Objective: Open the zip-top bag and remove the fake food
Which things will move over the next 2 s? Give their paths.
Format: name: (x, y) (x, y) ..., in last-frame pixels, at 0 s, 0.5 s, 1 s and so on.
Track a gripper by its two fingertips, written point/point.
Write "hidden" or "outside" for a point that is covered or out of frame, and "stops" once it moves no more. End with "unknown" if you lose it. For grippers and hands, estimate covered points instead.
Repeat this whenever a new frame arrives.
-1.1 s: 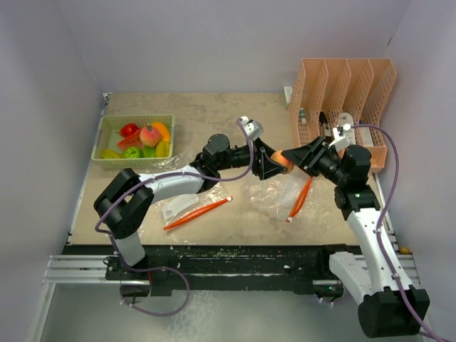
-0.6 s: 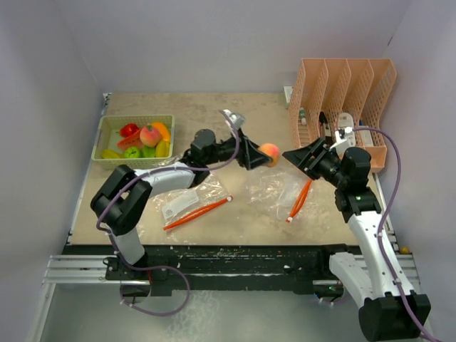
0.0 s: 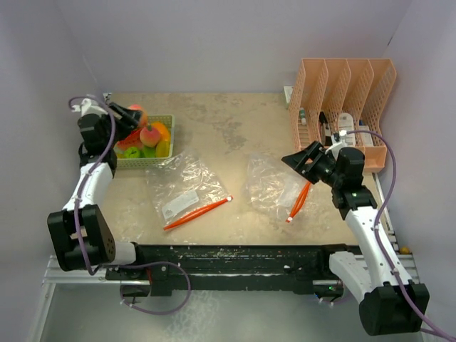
fake peach: (136, 116) (126, 132) (119, 147) hidden (115, 148)
robot's left gripper: (131, 122)/(141, 112) (109, 157)/(117, 137) (113, 148)/(123, 128) (141, 135)/(159, 122) (147, 159)/(167, 150)
robot's right gripper: (284, 158)/(294, 166) (283, 160)/(293, 167) (282, 160)/(293, 168) (298, 164)/(298, 164) (309, 153)/(330, 159)

